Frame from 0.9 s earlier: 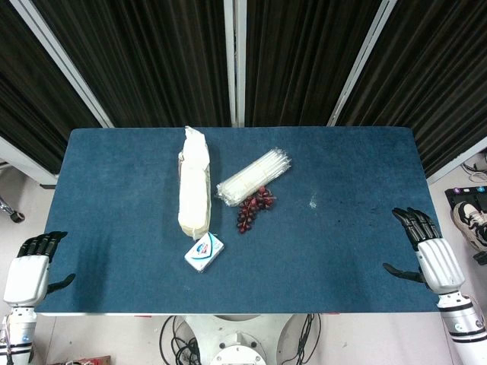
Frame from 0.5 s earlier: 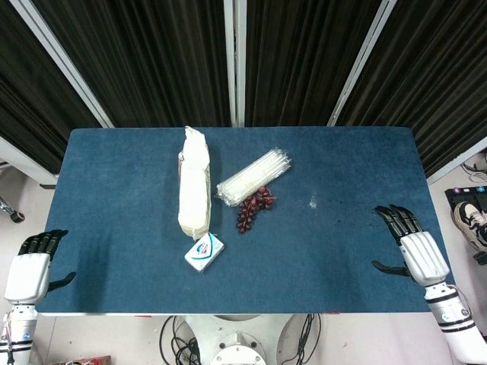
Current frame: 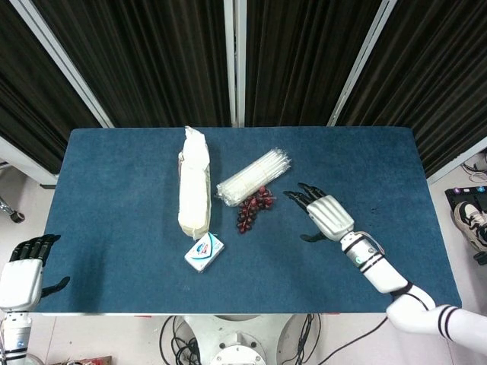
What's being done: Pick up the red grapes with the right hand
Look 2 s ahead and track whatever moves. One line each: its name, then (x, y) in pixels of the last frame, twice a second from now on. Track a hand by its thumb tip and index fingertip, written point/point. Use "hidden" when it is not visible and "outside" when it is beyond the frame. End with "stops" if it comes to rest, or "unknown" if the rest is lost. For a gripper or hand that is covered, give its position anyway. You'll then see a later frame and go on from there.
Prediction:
red grapes: (253, 207) (252, 207) (246, 210) (250, 211) (243, 223)
bundle of clear straws: (253, 177) (252, 177) (244, 177) stops
left robot hand: (69, 278)/(60, 236) (63, 281)/(52, 240) (59, 282)/(48, 242) (55, 284)/(42, 244) (59, 281)/(47, 240)
right robot hand: (301, 236)/(284, 192) (266, 222)/(253, 189) (250, 218)/(243, 193) (253, 217)/(244, 199) (252, 231)/(243, 215)

